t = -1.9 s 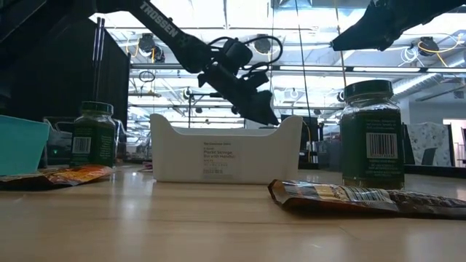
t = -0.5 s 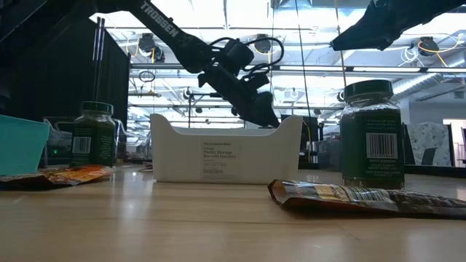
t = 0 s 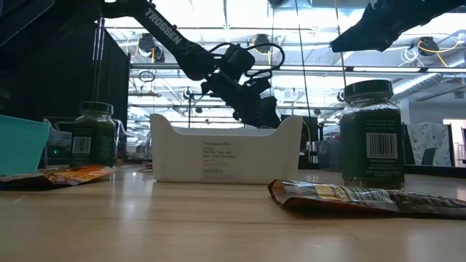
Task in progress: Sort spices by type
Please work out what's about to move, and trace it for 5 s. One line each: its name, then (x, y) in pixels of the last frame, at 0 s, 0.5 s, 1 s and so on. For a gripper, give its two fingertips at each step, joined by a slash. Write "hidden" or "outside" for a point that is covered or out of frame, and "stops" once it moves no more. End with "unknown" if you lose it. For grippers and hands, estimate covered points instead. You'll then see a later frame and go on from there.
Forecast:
spice jar with white lid: (267, 148) (267, 148) (267, 148) (267, 148) (267, 148) (267, 136) (268, 114) (264, 92) (215, 49) (105, 7) hidden
robot's left gripper: (268, 132)/(281, 133) (268, 125)/(282, 126) (265, 130)/(278, 129) (268, 137)/(281, 136) (269, 136)/(280, 136) (268, 132)/(279, 133) (268, 97)/(279, 96) (268, 79)/(279, 79) (232, 33)/(241, 25) outside outside

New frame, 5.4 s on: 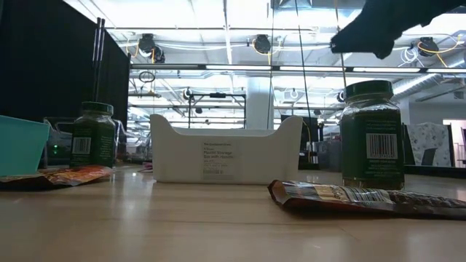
spice jar with white lid: hidden hidden (0, 73) (0, 104) (0, 118) stops
robot's left gripper: outside outside outside outside outside (16, 44)/(2, 20) outside (174, 21)/(187, 6) (210, 58)/(222, 58) (252, 36)/(262, 34) (244, 47)/(257, 44)
robot's right gripper: (331, 40)/(332, 48) (338, 2)/(334, 16) outside/(337, 13) outside/(337, 14) (342, 0)/(337, 15) (341, 1)/(337, 15) (340, 5)/(336, 18) (342, 13)/(338, 25) (328, 19)/(330, 30) (321, 14)/(321, 32) (370, 61)/(378, 71)

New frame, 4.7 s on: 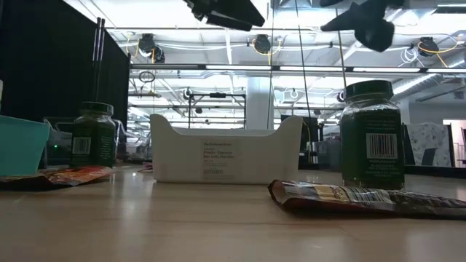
robot's left gripper: (252, 36)/(264, 33) (243, 48)/(257, 45) (244, 44)/(262, 38) (260, 19)/outside (248, 20)/outside (211, 46)/(229, 17) (137, 25)/outside (85, 57)/outside (103, 133)/(61, 145) (77, 164)/(21, 195) (66, 185)/(15, 215)
robot's right gripper: (321, 9)/(323, 29) (403, 67)/(411, 78) (387, 52)/(384, 62) outside/(398, 6) (397, 1)/(386, 6) (359, 9)/(356, 11) (352, 19)/(350, 19) stops

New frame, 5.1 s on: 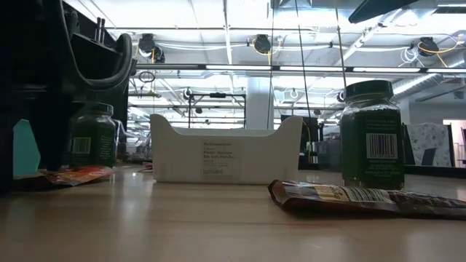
orange seasoning packet: (51, 178) (53, 174) (65, 143) (91, 90) (138, 28) (155, 40) (172, 51) (146, 78) (127, 102) (122, 119) (122, 130)
robot's left gripper: (65, 187)/(19, 214) (41, 202)/(36, 205) (43, 181)/(43, 181) (105, 82)/(105, 82) (146, 19)/(146, 19) (189, 21)/(189, 21) (199, 35)/(199, 35) (153, 78)/(153, 78) (124, 110)/(124, 110) (131, 116)/(131, 116) (131, 131)/(132, 131)
robot's right gripper: (353, 22)/(351, 21) (353, 22)/(351, 21) (353, 22)/(351, 21) (352, 22)/(351, 21) (352, 22)/(351, 21) (353, 22)/(351, 21) (354, 24)/(351, 22) (354, 24)/(352, 22) (353, 24)/(351, 22) (345, 33)/(344, 30) (345, 34)/(344, 31)

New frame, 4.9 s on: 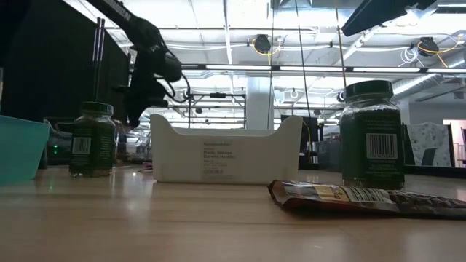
orange seasoning packet: (122, 128) (122, 133) (120, 151) (119, 163) stops
robot's left gripper: (132, 128)/(132, 128) (133, 131)/(134, 132) (131, 131)/(135, 133) (130, 111)/(135, 113) (191, 58)/(195, 57) (201, 15)/(206, 16) (246, 32)/(247, 33) (240, 18)/(241, 17) (235, 16)/(237, 15) (234, 15)/(235, 14) outside
robot's right gripper: (344, 34)/(344, 31) (346, 35)/(345, 32) (346, 35)/(345, 32) (345, 35)/(345, 32) (349, 38)/(349, 38) (346, 11)/(343, 23) (328, 24)/(329, 36) (339, 34)/(335, 48) (373, 58)/(364, 68) outside outside/(447, 86)

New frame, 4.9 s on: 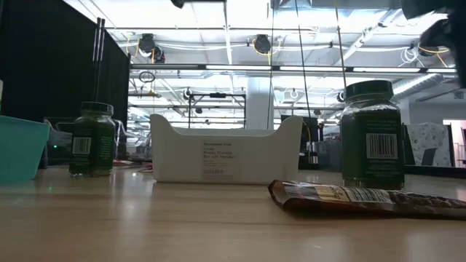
green spice jar with green lid: (372, 137) (372, 137) (372, 137) (372, 137) (372, 137) (370, 137) (369, 137) (360, 113) (341, 52) (291, 79) (251, 101)
robot's left gripper: (228, 6)/(228, 3) outside outside outside outside outside outside outside outside outside outside
robot's right gripper: outside (423, 45)/(401, 53) outside outside (386, 33)/(357, 55) (375, 93)/(348, 104) (373, 96)/(346, 107) (366, 102)/(352, 106) (340, 13)/(330, 29) (265, 35)/(264, 42) (246, 85)/(247, 88)

